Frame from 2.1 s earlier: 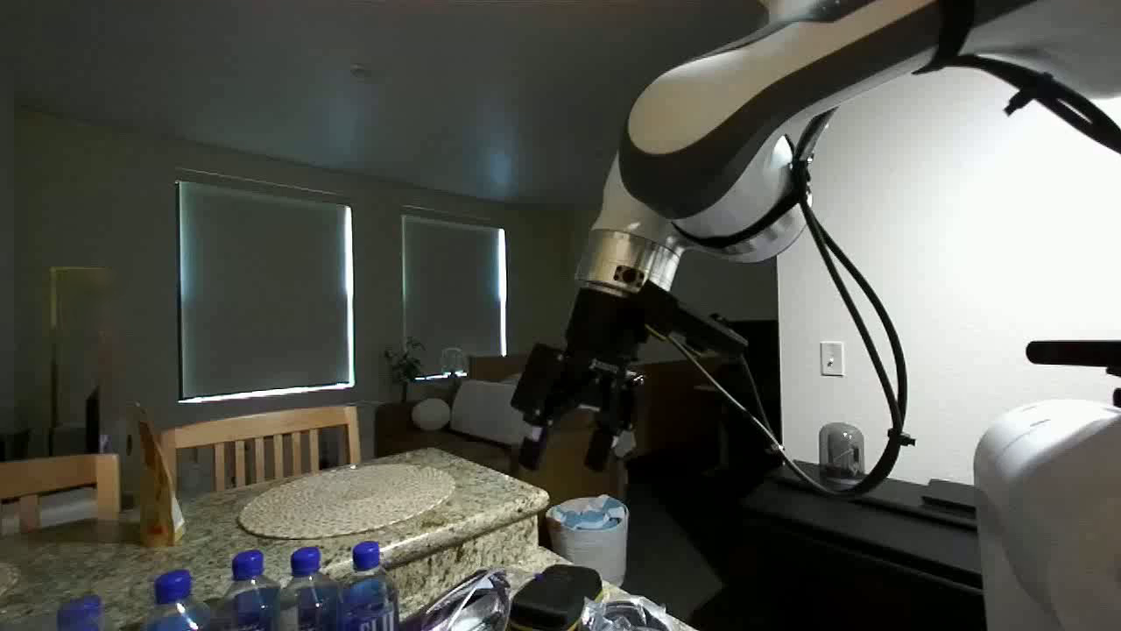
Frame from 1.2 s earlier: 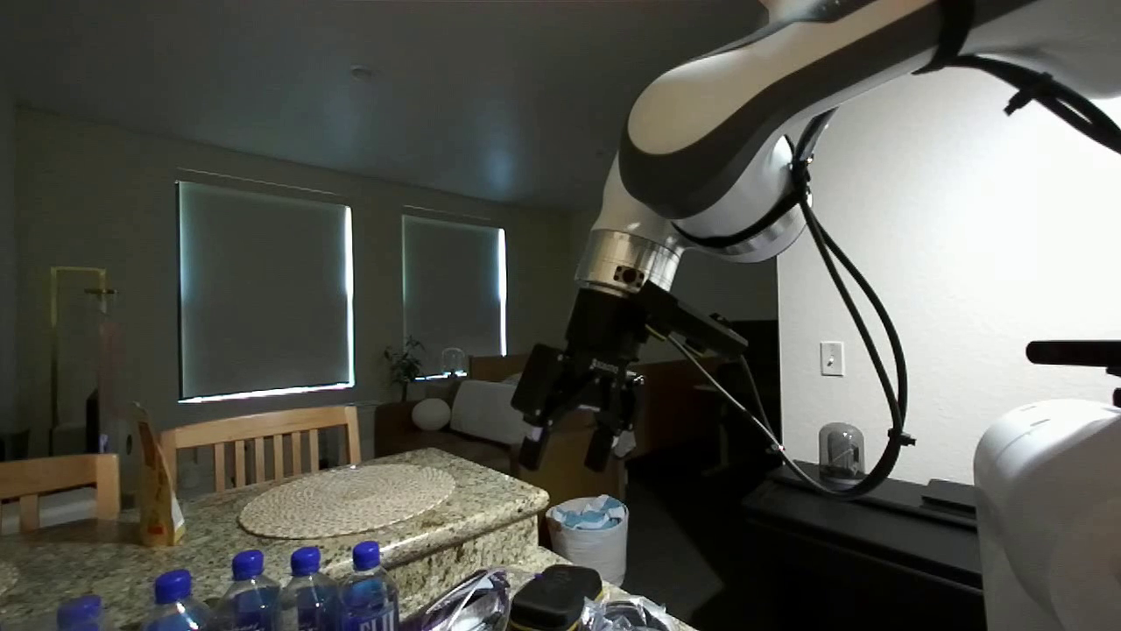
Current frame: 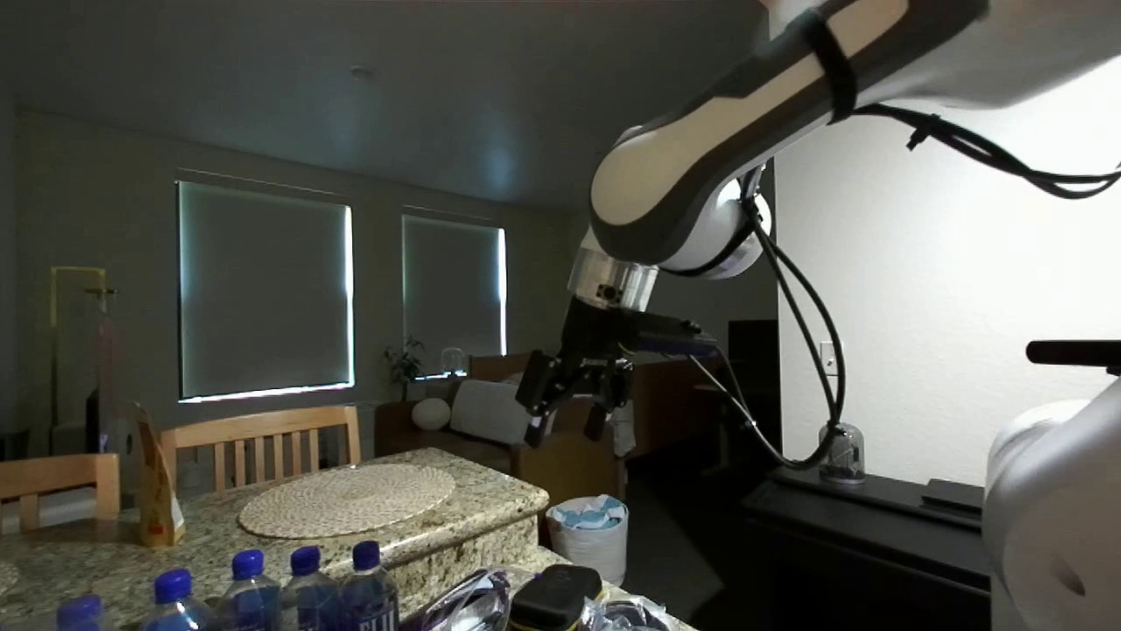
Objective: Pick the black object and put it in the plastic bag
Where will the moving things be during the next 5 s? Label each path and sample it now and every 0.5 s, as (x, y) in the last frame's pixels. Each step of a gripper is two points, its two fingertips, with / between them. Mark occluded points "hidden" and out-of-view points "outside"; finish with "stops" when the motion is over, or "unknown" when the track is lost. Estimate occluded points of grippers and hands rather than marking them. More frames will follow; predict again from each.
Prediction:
gripper: (590, 439)/(534, 445) (539, 507)/(480, 525) (488, 567)/(411, 570) (500, 606)/(421, 604) (507, 611)/(428, 608) outside outside outside outside outside outside

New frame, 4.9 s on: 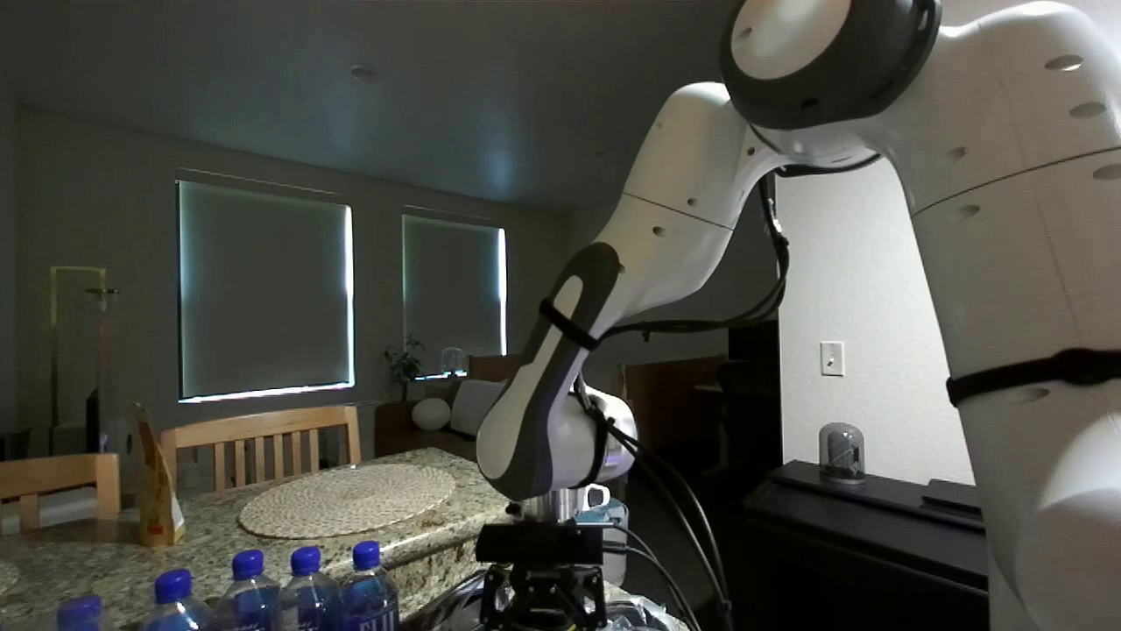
small black object: hidden hidden hidden hidden hidden hidden (470, 617) (471, 603) (475, 588) (473, 564) (462, 547)
clear plastic bag: (461, 608) (460, 609) (458, 610) (457, 610) (454, 611) (451, 611) (451, 608) (451, 604) (458, 599) (460, 588) (450, 580)
gripper: outside outside outside outside (493, 626)/(486, 624) (476, 622)/(470, 620) (480, 610)/(474, 608) (488, 581)/(482, 579) (483, 586)/(478, 584) (480, 565)/(475, 562) (469, 541)/(465, 539)

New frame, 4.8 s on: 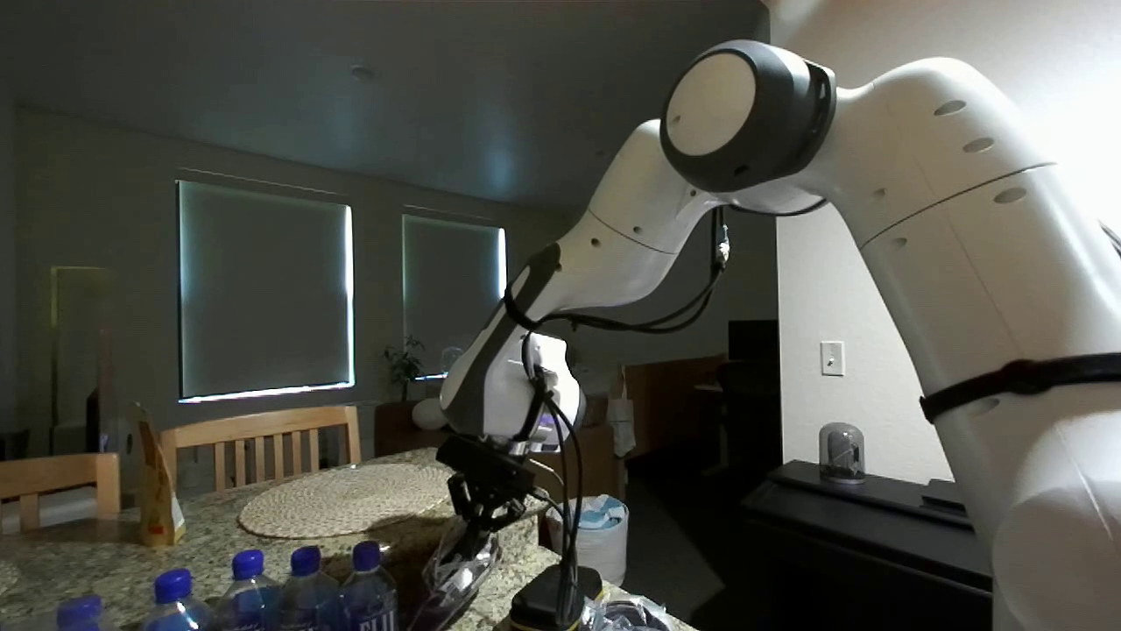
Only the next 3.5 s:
small black object: (462, 549) (461, 545) (460, 541) (461, 550) (477, 576) (490, 599) stops
clear plastic bag: (450, 580) (449, 579) (447, 579) (447, 580) (453, 589) (458, 600) stops
gripper: (473, 546)/(468, 544) (469, 539)/(461, 535) (478, 546)/(449, 530) (474, 537)/(437, 518) (479, 530)/(431, 505) (478, 519)/(428, 495) (495, 507)/(431, 496) (526, 462)/(460, 471)

